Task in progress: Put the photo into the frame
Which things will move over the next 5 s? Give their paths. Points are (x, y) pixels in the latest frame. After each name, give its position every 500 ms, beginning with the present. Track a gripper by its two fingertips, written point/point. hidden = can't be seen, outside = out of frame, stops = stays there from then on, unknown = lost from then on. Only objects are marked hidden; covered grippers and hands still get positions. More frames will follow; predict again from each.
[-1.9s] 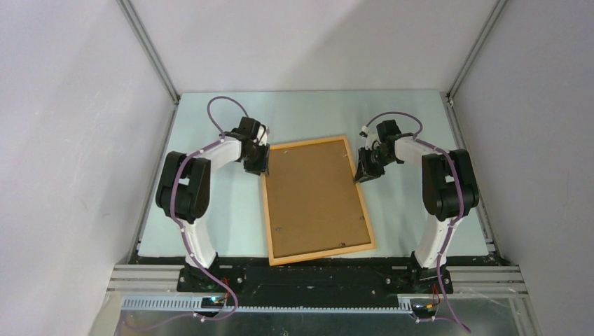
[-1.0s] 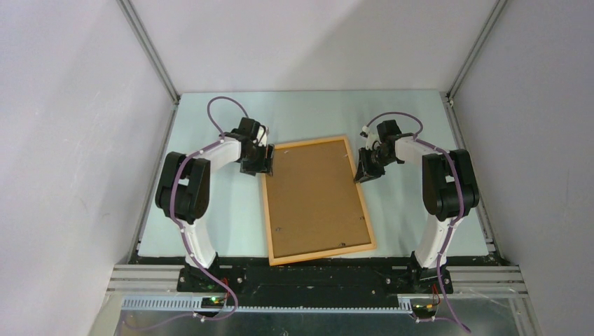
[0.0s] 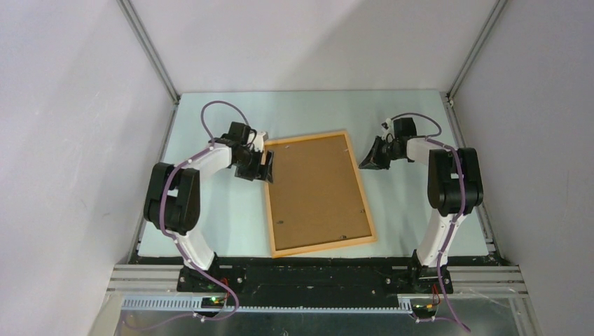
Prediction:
wooden picture frame: (315, 190) (315, 190) (314, 190) (315, 189) (319, 181) stops
robot's left gripper: (254, 179)/(272, 182) (255, 182)/(274, 184) (255, 181)/(274, 184) (256, 182)/(274, 185) (260, 185)/(278, 188) (266, 188)/(283, 194) (266, 189)/(283, 197) (266, 190)/(283, 199) (266, 192)/(282, 203) stops

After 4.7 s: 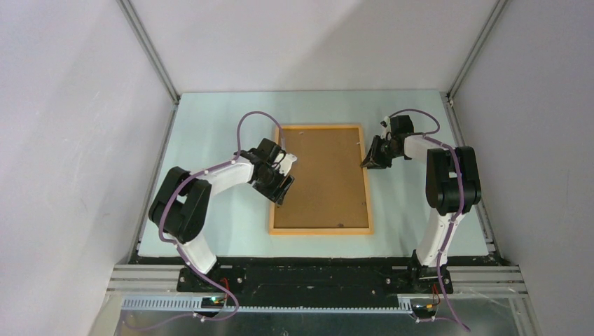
robot's left gripper: (268, 195)/(281, 203) (268, 195)/(279, 203) (269, 197)/(278, 203) (269, 197)/(277, 203) (268, 196)/(277, 204) (260, 193)/(276, 206) (256, 171)/(274, 179) (263, 160)/(282, 164) (259, 171)/(277, 175) (254, 168)/(272, 174) (250, 170)/(268, 176)

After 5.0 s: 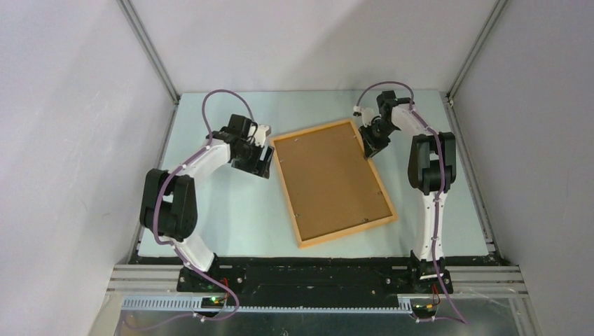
wooden picture frame: (329, 179) (322, 197) (316, 202) (313, 203) (313, 203) (313, 203) (313, 203) (313, 203) stops
robot's left gripper: (250, 170)/(268, 176) (247, 174)/(265, 180) (243, 174)/(261, 182) (243, 179)/(259, 185) (246, 179)/(257, 184) (249, 180)/(256, 183) (250, 181)/(254, 182) (242, 177)/(255, 183) stops
robot's right gripper: (366, 158)/(369, 157) (347, 164)/(349, 161) (332, 164)/(333, 161) (330, 164)/(331, 162) (330, 164)/(331, 162) (330, 164)/(331, 162) (330, 164)/(331, 162) (331, 164)/(333, 160) (343, 164)/(349, 157) (354, 177)/(361, 170) (357, 175)/(358, 175)

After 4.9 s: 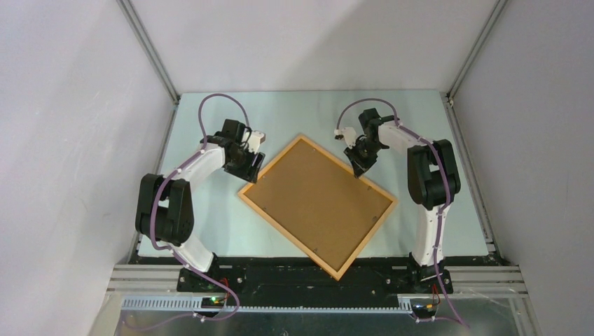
wooden picture frame: (318, 200) (308, 194) (302, 190) (297, 187) (297, 187) (297, 188) (300, 188) (307, 186) (311, 186) stops
robot's left gripper: (241, 175)/(255, 182) (237, 175)/(252, 180) (233, 175)/(250, 178) (238, 166)/(255, 168) (241, 160)/(258, 161) (243, 162)/(258, 162) (246, 167)/(250, 167) (247, 179)/(250, 179) (248, 190)/(259, 191) stops
robot's right gripper: (357, 176)/(358, 175) (342, 164)/(342, 163) (323, 159)/(328, 150) (342, 151)/(356, 140) (360, 175)/(374, 172) (358, 182)/(370, 183) (361, 182)/(369, 183) (361, 160)/(368, 160) (355, 151)/(366, 151) (364, 164)/(377, 163) (364, 165)/(377, 163)

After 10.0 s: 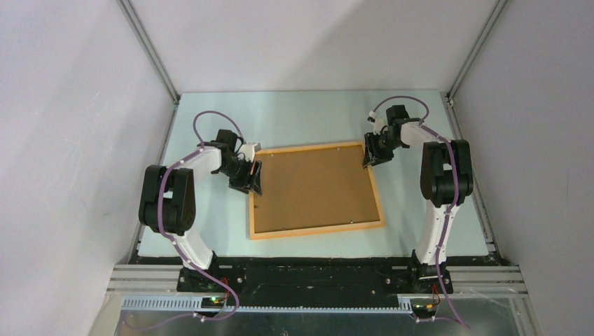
robot's left gripper: (250, 192)/(262, 194) (250, 192)/(262, 194) (250, 192)/(262, 194) (250, 192)/(262, 194) (249, 192)/(261, 194) (244, 190)/(257, 192) (221, 170)/(244, 175) (202, 163)/(228, 174) (225, 174)/(247, 189) stops
robot's right gripper: (364, 165)/(371, 165) (366, 165)/(372, 164) (366, 166)/(371, 164) (366, 165)/(372, 164) (368, 164)/(378, 163) (371, 162)/(381, 160) (371, 170)/(384, 164) (353, 198)/(367, 177) (349, 237)/(353, 214) (347, 235)/(350, 216) (347, 231)/(348, 222)

